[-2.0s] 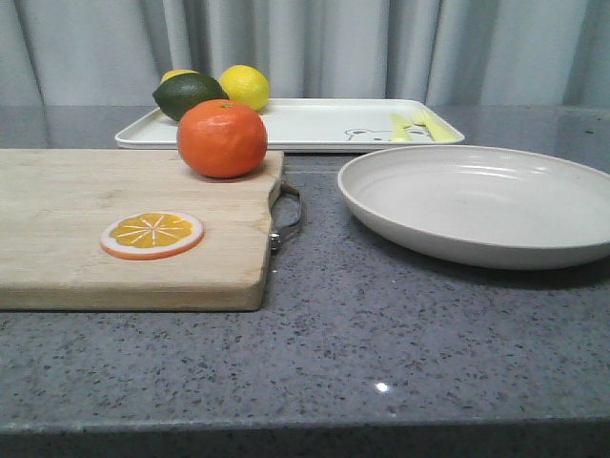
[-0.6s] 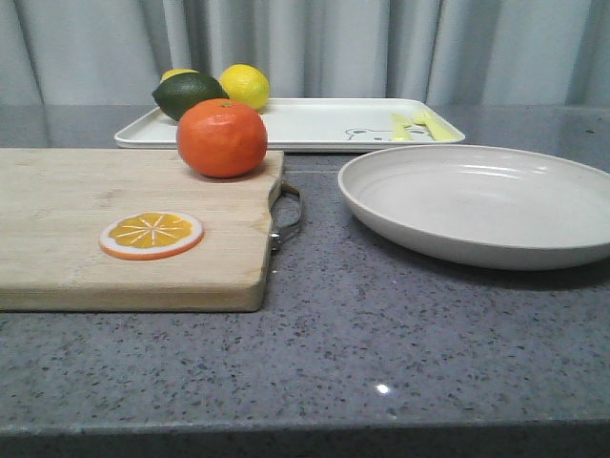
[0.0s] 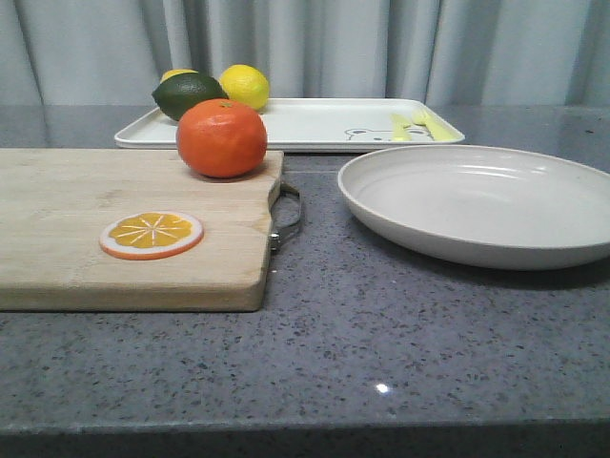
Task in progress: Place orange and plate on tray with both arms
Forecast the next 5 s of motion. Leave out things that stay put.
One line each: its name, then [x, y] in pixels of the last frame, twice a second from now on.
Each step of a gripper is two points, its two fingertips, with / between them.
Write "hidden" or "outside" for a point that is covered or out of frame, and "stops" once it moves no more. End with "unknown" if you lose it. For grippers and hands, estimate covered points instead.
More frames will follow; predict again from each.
whole orange: [222, 138] [222, 138] [222, 138] [222, 138] [222, 138] [222, 138] [222, 138] [222, 130] [346, 123] [450, 164] [451, 179]
robot's left gripper: outside outside outside outside [143, 31]/[213, 20] [189, 87]/[255, 76] [197, 131]/[259, 122] [206, 124]/[256, 116] [350, 82]/[411, 71] [422, 148]/[489, 146] [418, 158]/[500, 156]

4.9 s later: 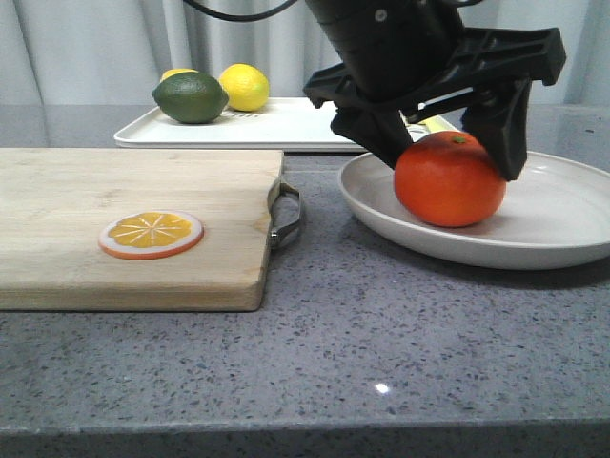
whole orange: [451, 179] [451, 179] [451, 179] [451, 179] [451, 179] [455, 179] [459, 179] [450, 176] [417, 153] [355, 78] [316, 54]
round white plate: [492, 206] [492, 206] [492, 206] [492, 206] [492, 206] [496, 206] [499, 206] [491, 203] [458, 177] [387, 101] [340, 74]
robot's left gripper: [418, 164]/[494, 162] [431, 122]/[519, 113] [375, 51]/[405, 44] outside outside outside outside outside outside outside outside
robot's right gripper: outside outside outside outside outside outside [605, 180]/outside outside [591, 157]/[596, 158] [490, 85]/[494, 86] [426, 72]/[429, 73]

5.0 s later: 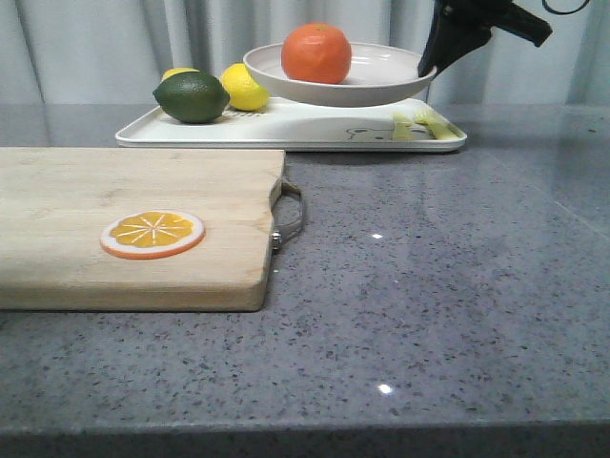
whole orange: [316, 54] [300, 91] [299, 95] [291, 103] stops
round white plate: [340, 74] [319, 105] [319, 107] [317, 116] stops
robot's right gripper: [426, 72]/[429, 73] [399, 106]/[401, 107] [396, 109]/[399, 111] [391, 99]/[409, 107] [434, 71]/[434, 71] [467, 29]/[467, 29] outside outside outside outside outside

